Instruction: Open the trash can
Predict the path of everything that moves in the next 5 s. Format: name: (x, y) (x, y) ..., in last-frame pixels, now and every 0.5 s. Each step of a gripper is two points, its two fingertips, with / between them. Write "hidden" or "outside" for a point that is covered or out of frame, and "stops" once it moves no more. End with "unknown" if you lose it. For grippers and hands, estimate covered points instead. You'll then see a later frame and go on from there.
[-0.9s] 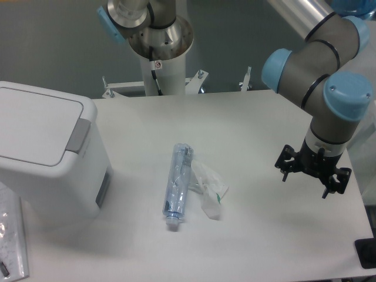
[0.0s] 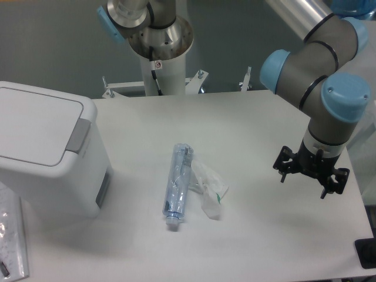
gripper: (323, 194)/(286, 179) (311, 198)/(273, 188) (291, 204)/(250, 195) (220, 199)/(178, 186) (173, 182)/(132, 166) (139, 169)/(95, 153) (134, 149)/(90, 137) (129, 154)/(86, 142) (123, 154)/(80, 141) stops

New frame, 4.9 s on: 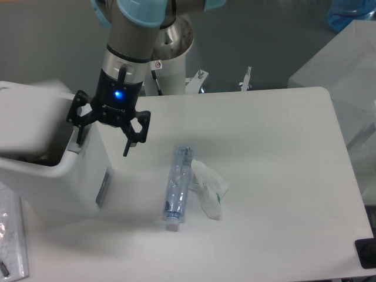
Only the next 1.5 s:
gripper: (124, 153)/(82, 142) (123, 153)/(81, 141) (136, 148)/(90, 135) (230, 161)/(184, 156)

